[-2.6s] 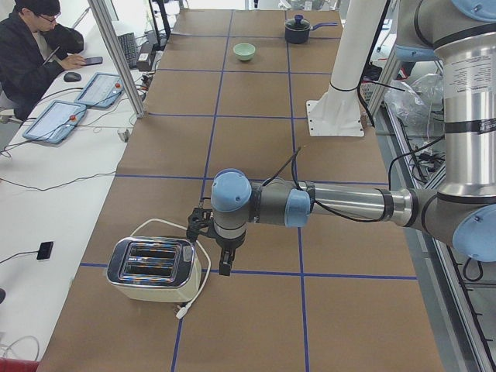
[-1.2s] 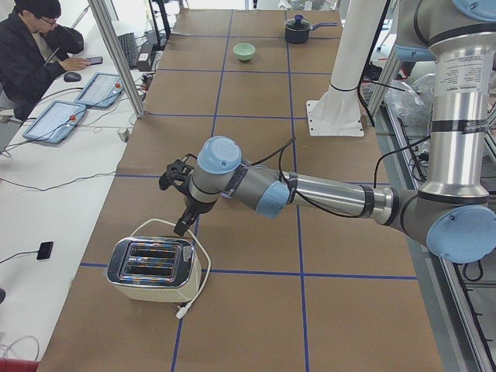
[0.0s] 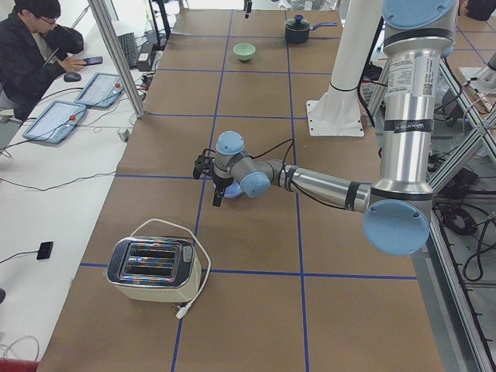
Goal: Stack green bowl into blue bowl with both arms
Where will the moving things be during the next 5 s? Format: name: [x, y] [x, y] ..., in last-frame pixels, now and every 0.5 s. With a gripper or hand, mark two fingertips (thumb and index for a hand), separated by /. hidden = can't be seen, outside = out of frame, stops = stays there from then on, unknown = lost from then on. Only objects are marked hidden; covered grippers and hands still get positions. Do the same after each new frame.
blue bowl: [231, 186] [231, 185] [231, 184] [231, 173] [230, 138] [235, 121] [242, 113] [247, 108] [248, 108] [249, 109] hidden
left gripper: [216, 206]/[219, 199] [219, 202]/[221, 197] [223, 198]/[224, 194] [225, 184]/[226, 181] [227, 148]/[228, 145] [233, 131]/[234, 129] [240, 122]/[241, 120] [246, 117]/[246, 114] [246, 118]/[247, 114] [244, 121]/[244, 117] [224, 140]/[223, 136]

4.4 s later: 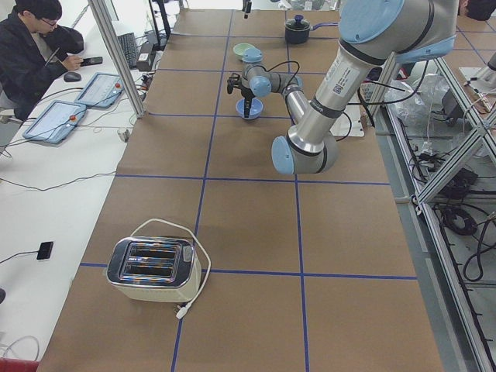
green bowl: [244, 52] [244, 52] [244, 52] [244, 52] [244, 52] [244, 52] [244, 52] [244, 53] [245, 53] [243, 60] [238, 75]
left gripper: [246, 119]/[247, 115] [227, 138]/[226, 133] [209, 160]/[208, 155] [210, 208]/[210, 203] [210, 256]/[211, 250] [211, 285]/[213, 278] stops
right gripper: [246, 19]/[246, 16] [244, 19]/[245, 16] [243, 20]/[243, 17] [242, 28]/[242, 25] [241, 36]/[241, 33] [241, 42]/[242, 39] [242, 46]/[243, 43] [242, 46]/[243, 44] [242, 46]/[243, 44] [241, 53]/[242, 51] [239, 68]/[239, 66]

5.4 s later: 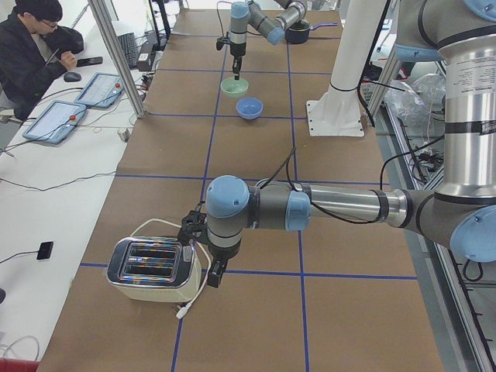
green bowl: [234, 87] [242, 94] [249, 102] stops
right gripper: [236, 80]/[236, 77] [244, 87]/[244, 85] [251, 94]/[251, 92] [251, 97]/[251, 94] [251, 97]/[251, 94] [248, 96]/[249, 93] [246, 94]/[247, 91] [235, 78]/[235, 75] [226, 64]/[226, 60] outside outside
hand on the right: [70, 53]/[76, 59] [69, 53]/[76, 60] [69, 54]/[75, 60] [70, 54]/[76, 60] [69, 55]/[75, 61] [61, 57]/[67, 63] [54, 59]/[59, 65] [45, 68]/[52, 75] [42, 75]/[50, 82] [45, 74]/[51, 80] [47, 72]/[53, 78]

